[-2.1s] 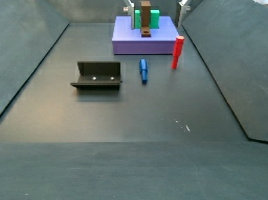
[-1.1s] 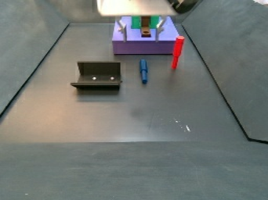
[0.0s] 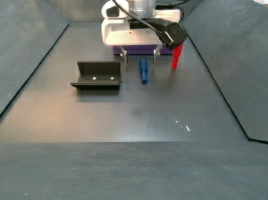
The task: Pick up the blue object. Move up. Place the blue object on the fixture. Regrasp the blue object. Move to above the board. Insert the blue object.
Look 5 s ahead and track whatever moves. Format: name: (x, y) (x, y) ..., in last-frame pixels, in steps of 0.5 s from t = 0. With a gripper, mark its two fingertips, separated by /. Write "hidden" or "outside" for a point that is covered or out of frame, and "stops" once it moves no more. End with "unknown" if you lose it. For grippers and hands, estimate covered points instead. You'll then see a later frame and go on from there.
blue peg: (144, 71) (143, 71) (141, 71) (142, 72) (140, 71) (138, 66) (137, 57) (129, 55) (118, 52) (110, 49) (102, 49)
gripper: (126, 63)/(152, 63) (126, 65)/(151, 65) (134, 65)/(145, 65) (135, 66)/(146, 66) (134, 66)/(145, 66) (131, 57)/(143, 57) (130, 51)/(143, 51) (120, 48)/(133, 48) (110, 43)/(123, 43) (102, 37)/(116, 37) (95, 39)/(108, 40)

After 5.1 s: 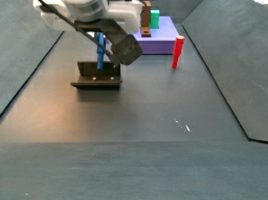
blue peg: (101, 49) (97, 56) (93, 62) (94, 64) (98, 64) stops
gripper: (94, 40)/(107, 41) (89, 52)/(102, 53) (85, 55)/(98, 55) (86, 52)/(99, 53) (90, 51)/(104, 52) (82, 47)/(111, 51) (79, 32)/(109, 40) (74, 30)/(104, 40) (69, 30)/(100, 41) (71, 30)/(103, 35) (69, 28)/(103, 30)

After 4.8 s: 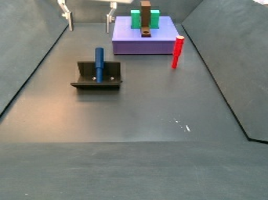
blue peg: (99, 64) (99, 64) (99, 64) (99, 64) (99, 64) (99, 64) (99, 64) (99, 64) (99, 64) (99, 64) (93, 42)
gripper: (71, 29)/(105, 32) (73, 40)/(105, 42) (91, 49)/(120, 52) (81, 48)/(112, 51) (77, 51)/(108, 55) (81, 52)/(111, 56) (82, 54)/(112, 58) (91, 56)/(104, 57) (91, 55)/(104, 57) (91, 56)/(105, 57) (85, 34)/(100, 36)

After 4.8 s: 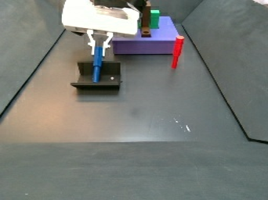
blue peg: (98, 63) (86, 10) hidden hidden hidden hidden hidden hidden hidden hidden hidden
gripper: (91, 55)/(104, 56) outside/(95, 1) outside outside outside outside outside outside outside outside outside

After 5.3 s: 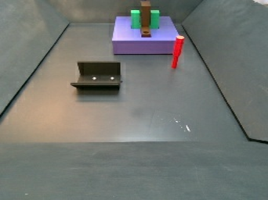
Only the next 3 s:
blue peg: hidden (144, 3) (144, 5) (144, 8) (144, 11) (144, 13) hidden
gripper: outside outside outside outside (137, 1)/outside (138, 5)/(147, 4) (138, 8)/(147, 7)

